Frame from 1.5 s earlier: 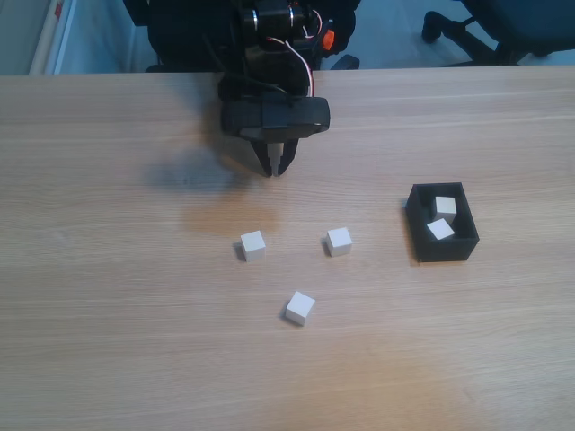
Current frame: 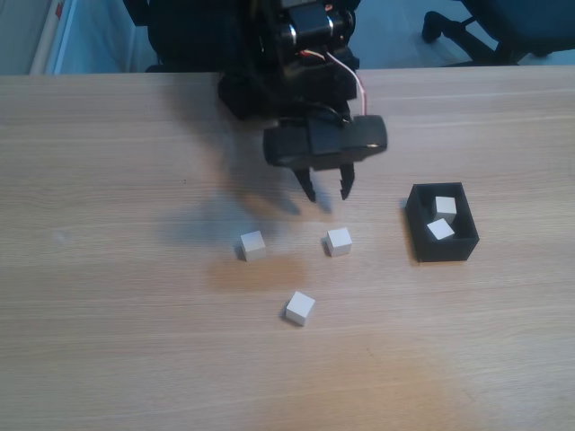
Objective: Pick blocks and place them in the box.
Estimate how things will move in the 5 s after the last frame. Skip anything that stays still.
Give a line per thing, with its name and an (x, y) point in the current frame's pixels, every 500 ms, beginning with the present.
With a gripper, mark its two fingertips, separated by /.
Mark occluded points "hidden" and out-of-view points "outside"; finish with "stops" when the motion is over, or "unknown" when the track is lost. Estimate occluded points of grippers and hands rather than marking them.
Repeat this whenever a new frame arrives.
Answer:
white cube: (339, 242) (339, 243) (339, 245) (346, 242) (357, 237) (367, 232) (425, 203) (442, 201) (432, 217) stops
gripper: (321, 205)/(341, 203) (335, 226)/(360, 223) (331, 241)/(357, 238) (322, 252)/(348, 248) (325, 258)/(347, 255) (347, 248)/(358, 247) (429, 205)/(441, 203) (440, 191)/(466, 186) (347, 210)/(363, 211) (295, 243)/(319, 251) (301, 271)/(334, 284)

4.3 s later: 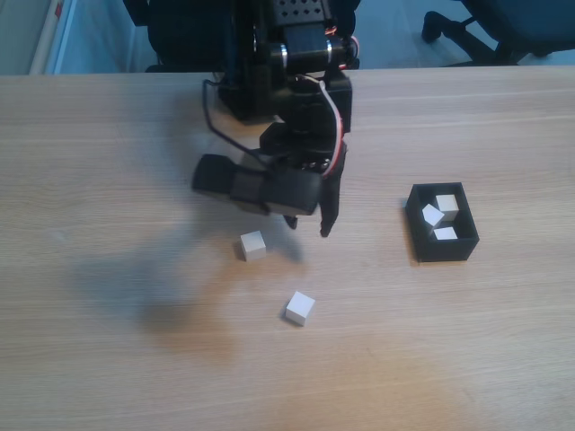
white cube: (300, 308) (300, 308) (300, 308) (298, 308) (294, 307) (315, 293) (372, 260) (430, 228) (453, 215) stops
gripper: (302, 234)/(321, 239) (301, 261)/(330, 273) (301, 285)/(336, 297) (284, 305)/(319, 315) (281, 316)/(297, 321) (321, 299)/(333, 301) (411, 205)/(423, 204) (445, 193)/(467, 192) (398, 207)/(404, 208) (290, 212)/(295, 214) (266, 214)/(296, 224)

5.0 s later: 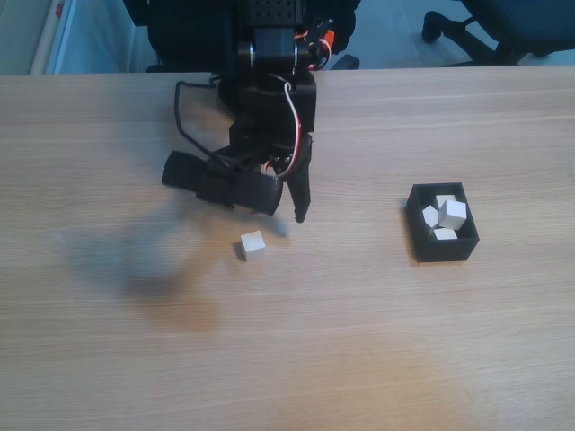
white cube: (252, 246) (252, 246) (252, 246) (252, 247) (251, 248) (259, 244) (335, 215) (401, 199) (444, 190) (441, 206) (438, 220)
gripper: (266, 214)/(296, 224) (242, 232)/(276, 237) (239, 239)/(273, 240) (239, 253)/(275, 253) (239, 256)/(263, 256) (246, 257)/(257, 257) (325, 228)/(336, 226) (406, 202)/(417, 201) (443, 192)/(455, 192) (437, 195)/(451, 195) (420, 191)/(450, 192)

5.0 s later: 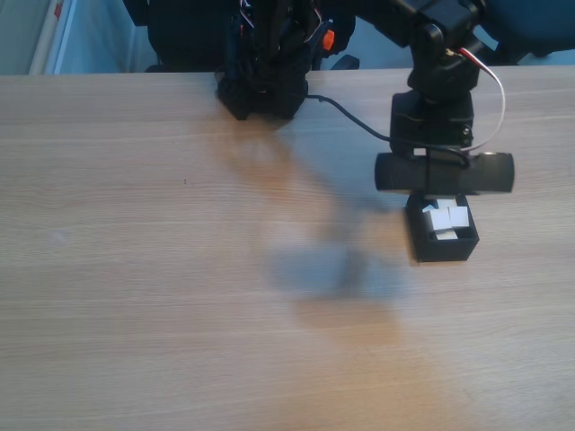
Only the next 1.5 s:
gripper: (420, 191)/(450, 192) (340, 181)/(340, 181) (284, 196)/(284, 196) (270, 176)/(270, 176)

